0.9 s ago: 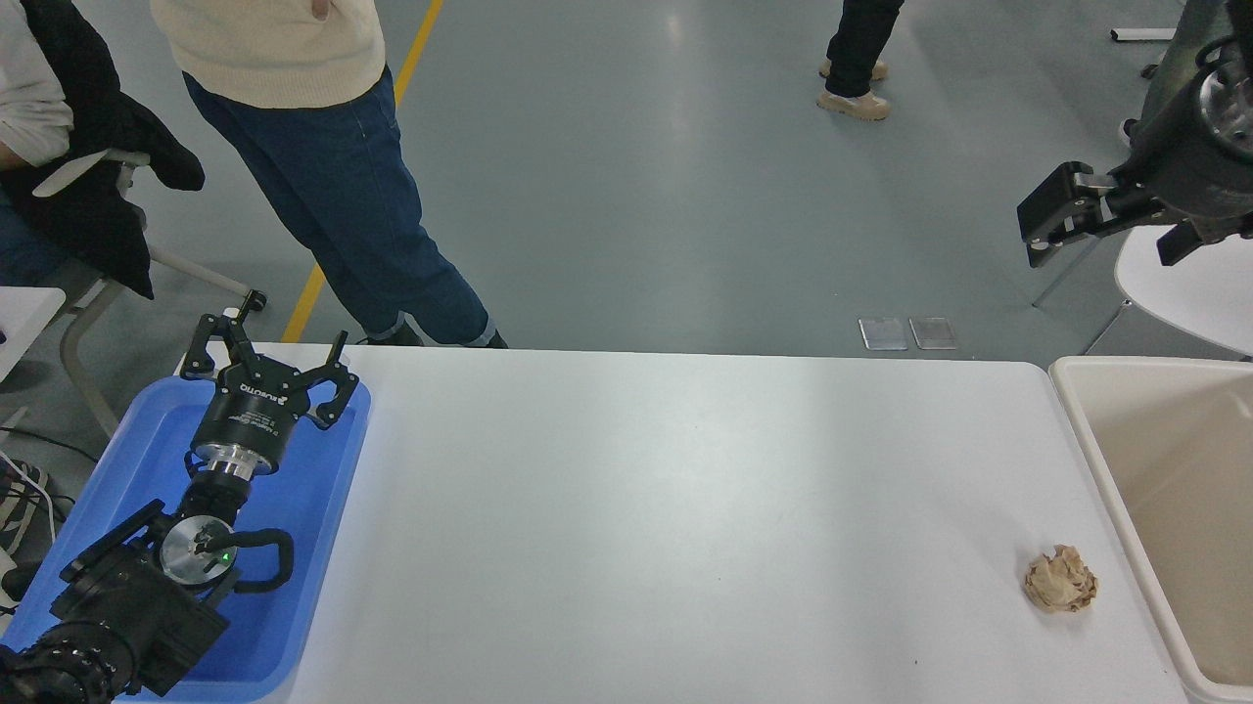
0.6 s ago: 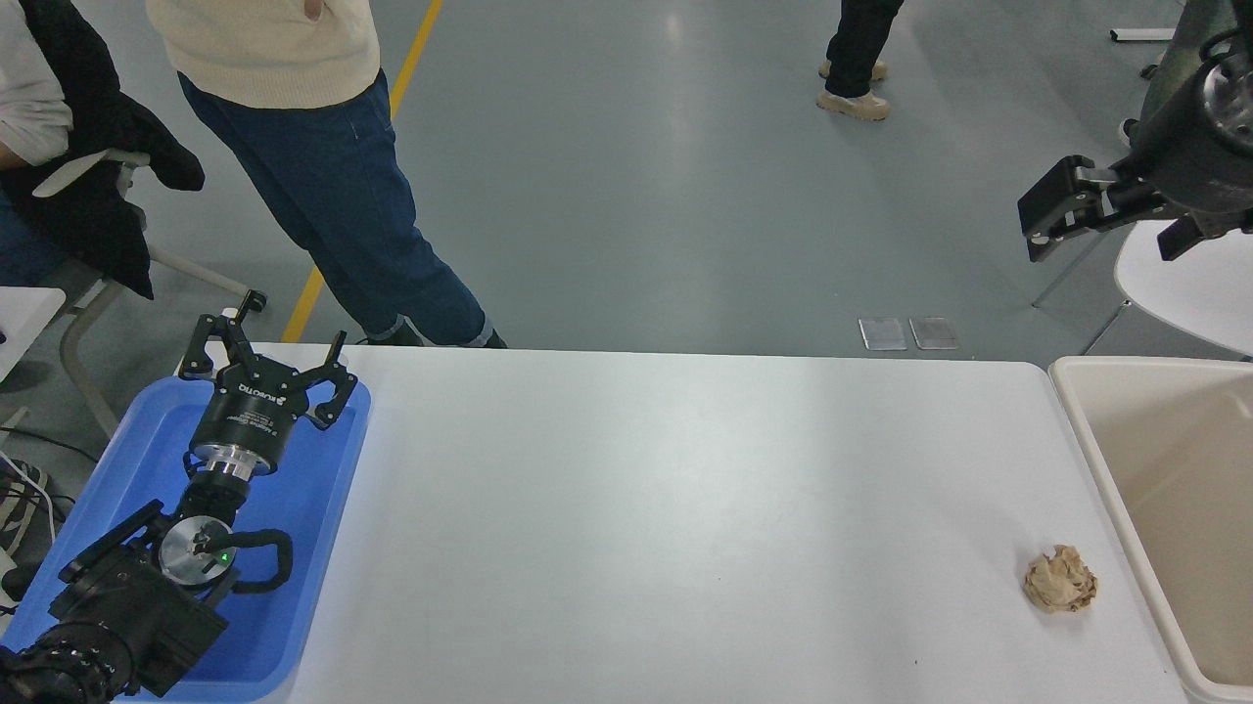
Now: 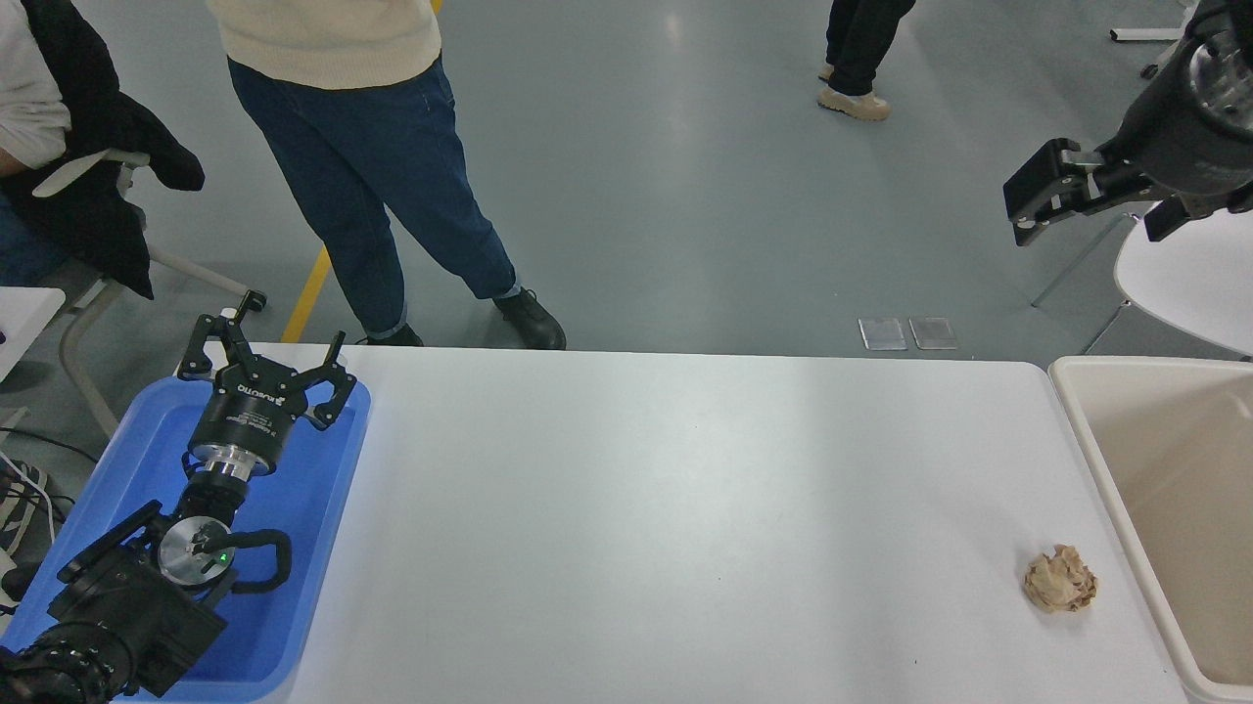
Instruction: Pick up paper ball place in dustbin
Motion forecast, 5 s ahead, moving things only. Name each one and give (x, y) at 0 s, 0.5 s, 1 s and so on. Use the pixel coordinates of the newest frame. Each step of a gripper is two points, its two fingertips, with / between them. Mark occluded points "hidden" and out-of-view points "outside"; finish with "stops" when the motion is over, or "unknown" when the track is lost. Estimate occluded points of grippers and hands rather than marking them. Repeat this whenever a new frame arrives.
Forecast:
crumpled brown paper ball: (1061, 579) (1061, 579) (1061, 579) (1061, 579) (1061, 579) (1061, 579) (1061, 579) (1059, 586) (1058, 587) (1039, 572) (1049, 423)
robot's right gripper: (1027, 239)/(1150, 236) (1034, 245)/(1157, 243) (1034, 314)/(1152, 316) (1033, 433)/(1139, 444) (1025, 494)/(1121, 510) (1031, 549)/(1121, 574) (1037, 582)/(1115, 607) (1060, 599)/(1060, 599) (1064, 591)/(1064, 591) (1036, 573)/(1036, 573) (1038, 425)/(1038, 425)

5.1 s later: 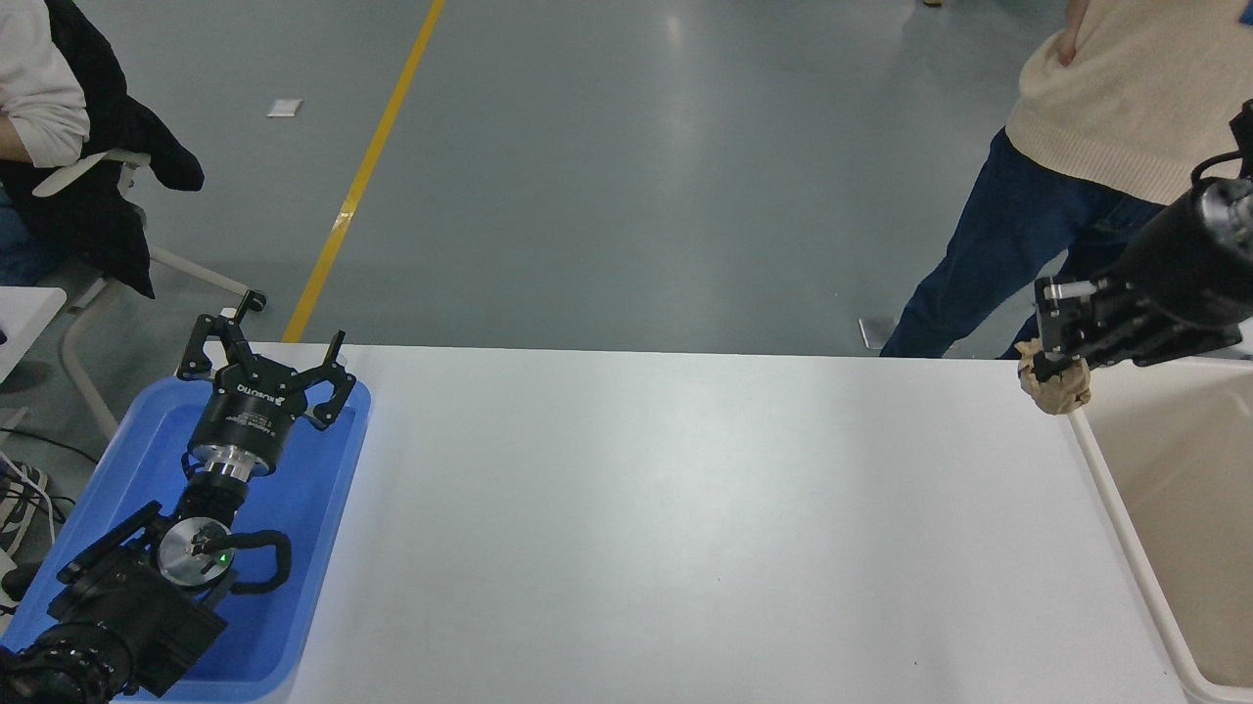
crumpled brown paper ball: (1053, 377) (1161, 343) hidden hidden hidden hidden hidden hidden hidden hidden hidden
robot's right gripper: (1048, 386)/(1048, 386) (1135, 341)/(1135, 341) outside outside outside outside (1235, 486)/outside (1229, 479)/outside (1115, 385)/(1093, 457) (995, 292)/(941, 351) (979, 285)/(916, 335)

